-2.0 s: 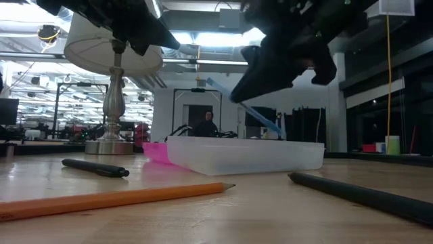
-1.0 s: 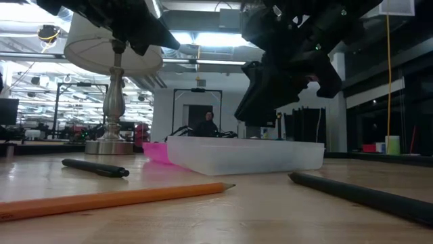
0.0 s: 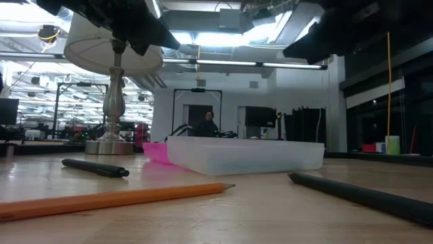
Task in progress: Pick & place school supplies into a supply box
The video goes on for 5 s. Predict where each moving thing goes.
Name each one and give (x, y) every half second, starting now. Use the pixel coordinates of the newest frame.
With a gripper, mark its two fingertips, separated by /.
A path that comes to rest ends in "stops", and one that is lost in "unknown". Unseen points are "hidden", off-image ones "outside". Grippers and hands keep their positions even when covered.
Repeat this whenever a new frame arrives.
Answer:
robot's left gripper: (179, 45)/(178, 45) (171, 44)/(171, 44) (146, 36)/(146, 35) (155, 39)/(155, 39) (159, 39)/(159, 39) (157, 54)/(150, 51) (129, 90)/(118, 89) (103, 142)/(88, 147) (91, 163)/(79, 167) (101, 165)/(91, 168) (93, 167)/(92, 168)
robot's right gripper: (284, 53)/(283, 54) (292, 63)/(292, 64) (292, 64)/(292, 64) (292, 63)/(291, 64) (292, 63)/(291, 64) (291, 61)/(290, 61) (292, 65)/(292, 65) stops

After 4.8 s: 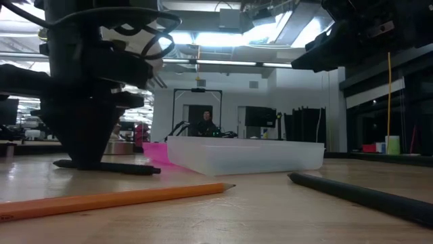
black click pen: (107, 167) (95, 158) (126, 87) (143, 78) (163, 72) (194, 81) (226, 90) (245, 95) hidden hidden hidden
robot's left gripper: (96, 167)/(89, 169) (86, 158)/(85, 158) (114, 95)/(113, 95) (136, 85)/(135, 84) (152, 75)/(151, 75) (184, 41)/(184, 41) (233, 75)/(233, 74) (240, 113)/(240, 112) (233, 121)/(235, 120) (232, 118)/(235, 116) (205, 68)/(205, 66)
robot's right gripper: (293, 65)/(291, 66) (293, 65)/(291, 66) (294, 67)/(292, 68) (294, 66)/(292, 67) (288, 64)/(287, 65) (288, 63)/(287, 64) (289, 55)/(289, 55) (290, 51)/(290, 51) stops

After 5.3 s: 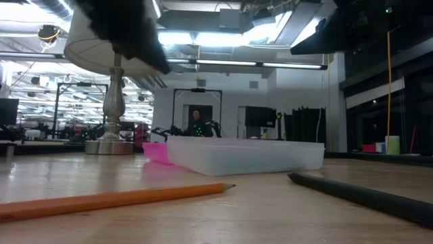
robot's left gripper: (170, 70)/(170, 70) (157, 69)/(157, 69) (176, 67)/(176, 67) (170, 67)/(170, 67) (170, 43)/(170, 43) stops
robot's right gripper: (291, 51)/(290, 52) (291, 50)/(290, 51) (297, 58)/(296, 59) (308, 54)/(308, 55) (321, 44)/(321, 44) (341, 19)/(340, 20) (329, 38)/(329, 40) (340, 75)/(340, 78) (333, 107)/(337, 113) (311, 110)/(318, 123) (313, 143)/(322, 152)

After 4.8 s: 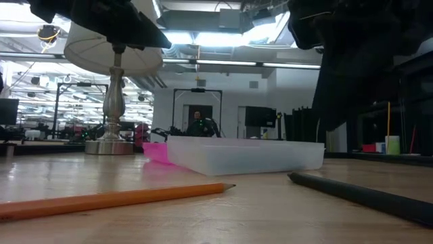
black pen with white logo: (365, 197) (366, 197) (366, 197) (366, 194) (364, 184) (364, 180) stops
robot's right gripper: (314, 118)/(322, 130) (311, 160)/(320, 167) (304, 174)/(314, 180) (312, 192)/(322, 195) (329, 198)/(329, 196) (334, 185)/(330, 183) (334, 184)/(330, 181) (338, 183)/(334, 180) (346, 187)/(342, 183) (347, 187)/(343, 184) (343, 187)/(339, 183)

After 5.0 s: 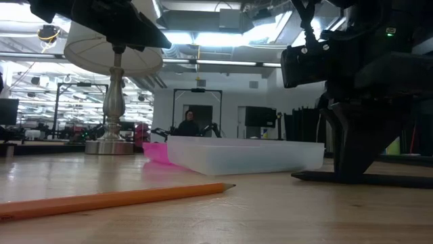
black pen with white logo: (365, 180) (365, 180) (363, 157) (357, 119) (346, 95) (317, 68) (281, 74) (270, 123) (267, 138) (265, 141) (263, 139)
robot's right gripper: (343, 187)/(339, 183) (344, 187)/(341, 184) (353, 174)/(351, 173) (333, 113)/(331, 113) (336, 83)/(334, 84) (299, 58)/(297, 58) (265, 57)/(263, 57) (261, 123)/(260, 122) (255, 142)/(253, 141) (252, 140)/(250, 138) (252, 140)/(249, 138)

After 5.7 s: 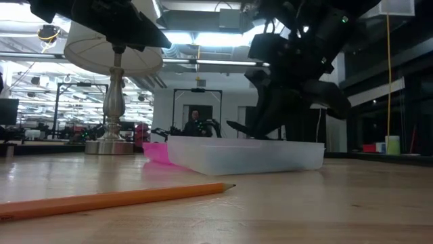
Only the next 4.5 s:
robot's left gripper: (170, 44)/(170, 44) (170, 44)/(170, 44) (170, 44)/(170, 44) (170, 44)/(170, 44) (149, 42)/(149, 42) (124, 78)/(124, 78) (134, 73)/(134, 72) (138, 83)/(139, 83) (124, 83)/(124, 83) (125, 83)/(125, 82)
robot's right gripper: (252, 137)/(249, 134) (253, 134)/(249, 131) (258, 136)/(249, 131) (251, 103)/(249, 102) (262, 56)/(261, 56) (282, 72)/(281, 73) (285, 79)/(284, 79) (281, 71)/(280, 71) (281, 69)/(280, 69) (282, 67)/(280, 67)

